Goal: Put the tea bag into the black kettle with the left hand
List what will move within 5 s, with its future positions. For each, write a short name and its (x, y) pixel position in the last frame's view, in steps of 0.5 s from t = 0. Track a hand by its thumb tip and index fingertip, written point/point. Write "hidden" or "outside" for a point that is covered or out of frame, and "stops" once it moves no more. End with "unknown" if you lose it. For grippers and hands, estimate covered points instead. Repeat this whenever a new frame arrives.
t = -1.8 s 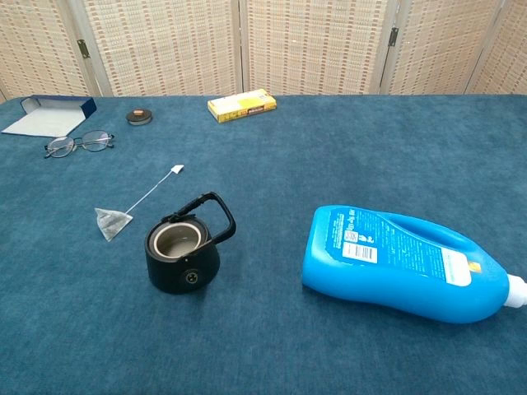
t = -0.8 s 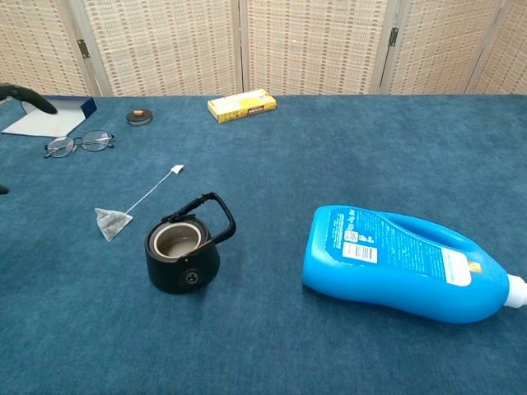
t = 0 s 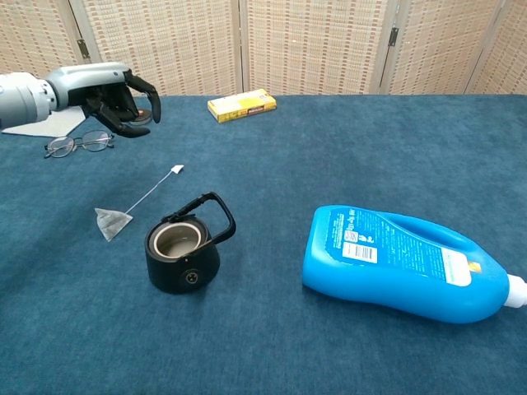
left robot hand: (148, 131)/(157, 121) (167, 149)/(178, 139) (168, 162)/(178, 152) (173, 166)/(184, 156) (177, 170)/(189, 161) (180, 174)/(192, 165) (177, 177)/(188, 169) (168, 173)/(177, 165) (159, 173)/(166, 166) stops

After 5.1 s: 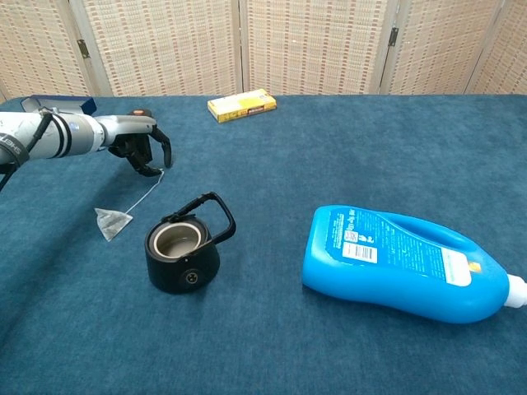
white tea bag: (113, 222) (113, 222) (113, 222) (113, 222) (112, 222) (115, 217) (125, 194) (153, 156) (148, 146) (140, 120) (144, 142)
left robot hand: (160, 172)/(168, 166) (157, 176)/(162, 170) (152, 176)/(155, 171) (149, 174)/(152, 170) (144, 167)/(147, 164) (140, 153)/(143, 149) (136, 117)/(139, 113) (132, 86)/(134, 81) (129, 52)/(130, 47) (106, 13)/(107, 8) (89, 18)/(89, 12)

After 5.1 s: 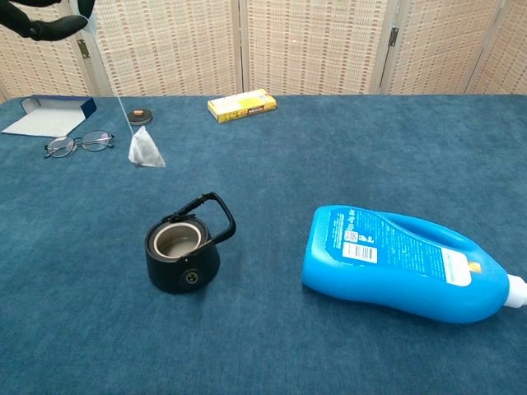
white tea bag: (145, 150) (140, 199) (148, 219) (164, 231) (167, 238) (175, 242) (178, 241) (173, 246) (169, 249) stops
left robot hand: (86, 21)/(86, 15) (104, 63)/(104, 57) (119, 101)/(120, 95) (130, 127)/(132, 122) (145, 127)/(147, 123) (169, 146)/(172, 142) (128, 149)/(131, 145) (85, 200)/(86, 196) (94, 253)/(95, 248) (68, 256)/(112, 192) (0, 214)/(8, 132)

